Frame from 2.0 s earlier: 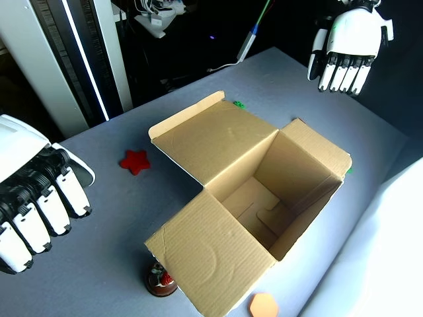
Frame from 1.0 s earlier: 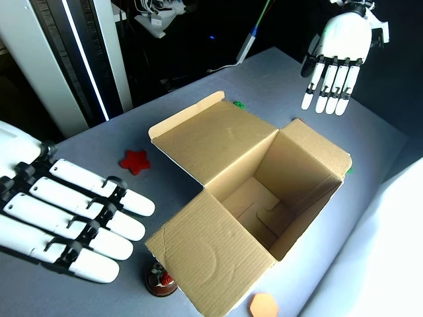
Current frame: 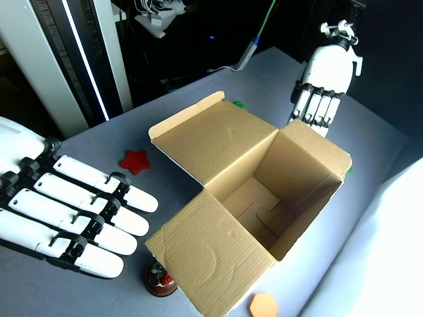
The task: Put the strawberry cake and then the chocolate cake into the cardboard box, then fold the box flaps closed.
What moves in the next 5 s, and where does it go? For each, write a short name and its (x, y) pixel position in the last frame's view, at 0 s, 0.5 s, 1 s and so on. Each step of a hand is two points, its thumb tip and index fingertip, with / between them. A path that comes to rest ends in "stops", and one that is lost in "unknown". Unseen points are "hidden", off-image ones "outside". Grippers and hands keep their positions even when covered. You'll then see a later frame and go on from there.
strawberry cake: hidden hidden hidden hidden hidden hidden hidden (322, 124) (334, 107) (344, 99) (332, 104)
right robot hand: (293, 101)/(290, 129) (292, 119)/(290, 143) (292, 133)/(291, 156) (294, 142)/(293, 162) (296, 145)/(295, 161) (297, 140)/(297, 156) (299, 131)/(300, 150) (308, 121)/(312, 138) (320, 108)/(324, 122) (329, 101)/(329, 115) (316, 104)/(303, 121)

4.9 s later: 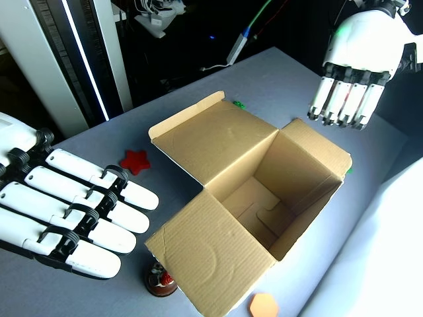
strawberry cake: (341, 99) (311, 116) (282, 145) (292, 170) (259, 192) (242, 205) (245, 200) stops
chocolate cake: (161, 279) (161, 279) (161, 279) (161, 279) (161, 279) (161, 279) (161, 279) (161, 279) (161, 279) (158, 272) (139, 271)
left robot hand: (85, 168)/(157, 203) (85, 166)/(158, 199) (87, 178)/(159, 212) (95, 207)/(162, 245) (105, 217)/(166, 279) (118, 227)/(173, 301) (134, 237)/(186, 301) (149, 244)/(188, 297) (153, 249)/(186, 293) (152, 250)/(179, 288) (137, 254)/(160, 288)
right robot hand: (325, 100)/(313, 118) (297, 114)/(278, 128) (271, 138)/(245, 149) (282, 152)/(261, 170) (272, 132)/(257, 180) (277, 115)/(274, 177) (299, 97)/(315, 152) (303, 80)/(328, 127) (288, 74)/(306, 120) (282, 76)/(300, 120) (278, 79)/(296, 122)

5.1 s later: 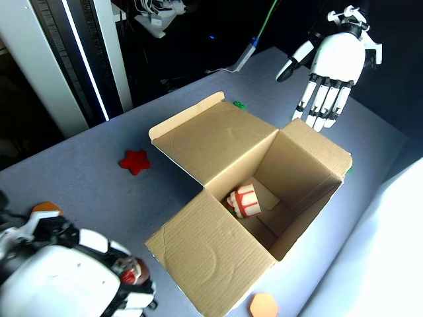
strawberry cake: (244, 201) (244, 201) (244, 201) (244, 201) (244, 201) (244, 201) (244, 201) hidden (251, 194) stops
chocolate cake: (132, 272) (91, 312) (149, 228) hidden hidden hidden hidden hidden (252, 229) stops
left robot hand: (131, 256)/(152, 290) (94, 292)/(122, 316) (135, 213)/(180, 254) (178, 195)/(215, 223) (221, 177)/(250, 193) (264, 158)/(286, 162) (220, 141)/(323, 169) (215, 145)/(337, 177) (182, 176)/(266, 254) (149, 199)/(196, 294) (142, 227)/(177, 313)
right robot hand: (277, 81)/(294, 124) (272, 90)/(288, 129) (272, 90)/(290, 130) (270, 91)/(288, 131) (269, 92)/(287, 131) (268, 92)/(286, 132) (270, 95)/(292, 130) (274, 96)/(304, 129) (283, 90)/(322, 125) (270, 87)/(293, 131) (253, 95)/(265, 145)

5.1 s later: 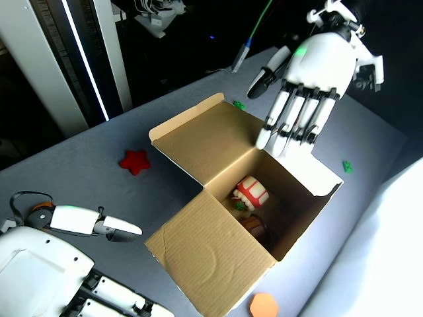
cardboard box: (246, 200) (246, 200) (246, 200) (246, 198) (250, 188) (251, 189) (252, 190) (254, 191) (251, 187) (251, 187) (252, 170)
left robot hand: (141, 233)/(173, 316) (129, 226)/(161, 291) (137, 208)/(169, 251) (157, 193)/(196, 253) (176, 171)/(235, 223) (187, 169)/(245, 216) (198, 168)/(254, 210) (197, 169)/(259, 203) (186, 169)/(241, 236) (143, 191)/(192, 279) (148, 183)/(197, 266)
right robot hand: (249, 97)/(259, 148) (249, 111)/(262, 162) (267, 104)/(286, 155) (284, 89)/(307, 137) (278, 81)/(293, 125) (252, 83)/(262, 124) (227, 85)/(231, 123) (219, 87)/(223, 127) (227, 90)/(235, 122) (217, 91)/(221, 118) (228, 74)/(241, 112)

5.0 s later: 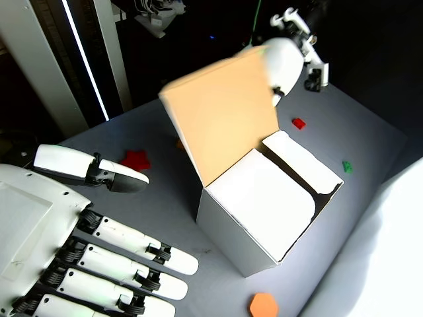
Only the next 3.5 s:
cardboard box: (252, 170) (274, 193) (271, 201) stops
left robot hand: (148, 183)/(197, 266) (151, 176)/(204, 268) (148, 181)/(201, 271) (149, 180)/(202, 270) (150, 177)/(201, 268) (149, 181)/(198, 266) (148, 182)/(170, 253) (144, 188)/(143, 230)
right robot hand: (228, 74)/(241, 112) (234, 75)/(243, 124) (251, 109)/(267, 164) (262, 117)/(280, 171) (269, 101)/(287, 153) (275, 80)/(293, 125) (266, 71)/(282, 106) (281, 71)/(292, 89)

